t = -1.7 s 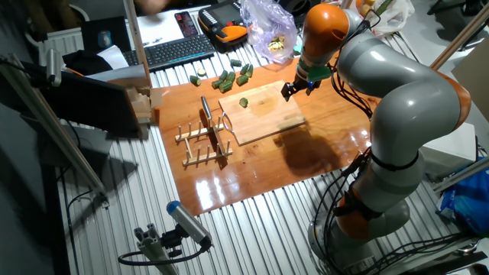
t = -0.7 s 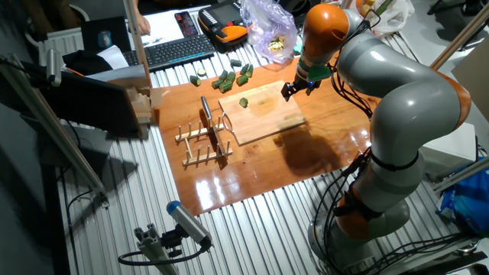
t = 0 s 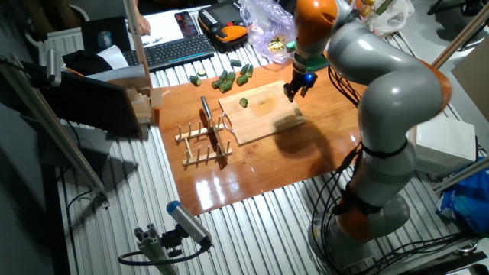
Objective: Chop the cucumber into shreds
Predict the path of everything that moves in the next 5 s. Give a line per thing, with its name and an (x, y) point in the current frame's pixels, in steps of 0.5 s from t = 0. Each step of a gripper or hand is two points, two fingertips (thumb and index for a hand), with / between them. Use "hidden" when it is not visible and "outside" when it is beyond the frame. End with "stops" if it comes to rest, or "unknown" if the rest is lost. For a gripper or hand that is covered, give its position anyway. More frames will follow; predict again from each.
gripper: (288, 101)/(300, 97) (292, 101)/(296, 99) (294, 100)/(294, 100) (294, 99)/(294, 99) (294, 99)/(294, 99) (292, 98)/(292, 98) (279, 89)/(279, 89) (269, 100)/(269, 100) (257, 107)/(257, 107) (246, 109)/(246, 109) (233, 113)/(233, 112)

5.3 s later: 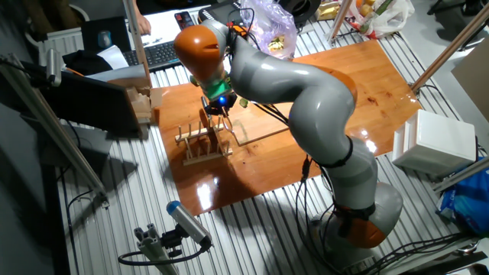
cleaver knife with metal handle: (214, 128) (214, 128) (214, 128) (214, 128) (214, 128) (214, 128) (215, 126) (217, 124) (219, 122) (226, 116) (235, 109)
gripper: (225, 115)/(227, 114) (218, 121)/(220, 120) (211, 128)/(217, 125) (209, 130)/(216, 127) (210, 130)/(216, 127) (211, 131)/(217, 128) (215, 132)/(217, 131) (216, 131)/(216, 130) (218, 125)/(218, 125) (226, 121)/(227, 121) (237, 109)/(237, 108)

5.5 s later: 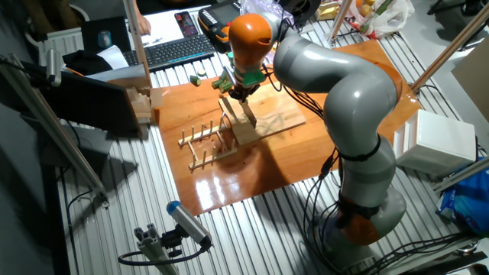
cleaver knife with metal handle: (243, 102) (242, 102) (240, 102) (238, 102) (235, 102) (234, 102) (240, 100) (248, 98) (250, 101) stops
green cucumber piece: (244, 102) (244, 102) (245, 103) (251, 105) (253, 107) stops
human hand: (151, 28)/(148, 34) (206, 65)/(202, 72) (243, 91)/(237, 96) (251, 98)/(245, 103) (237, 77)/(231, 84) (182, 36)/(177, 43) (125, 17)/(122, 24) (123, 22)/(119, 29) (126, 22)/(123, 29) stops
gripper: (241, 101)/(242, 101) (239, 100)/(240, 100) (238, 100)/(239, 100) (236, 102)/(236, 102) (235, 102)/(235, 102) (231, 103)/(231, 102) (239, 98)/(239, 98) (246, 98)/(246, 97) (247, 99)/(247, 99) (252, 102)/(252, 102) (251, 102)/(251, 102)

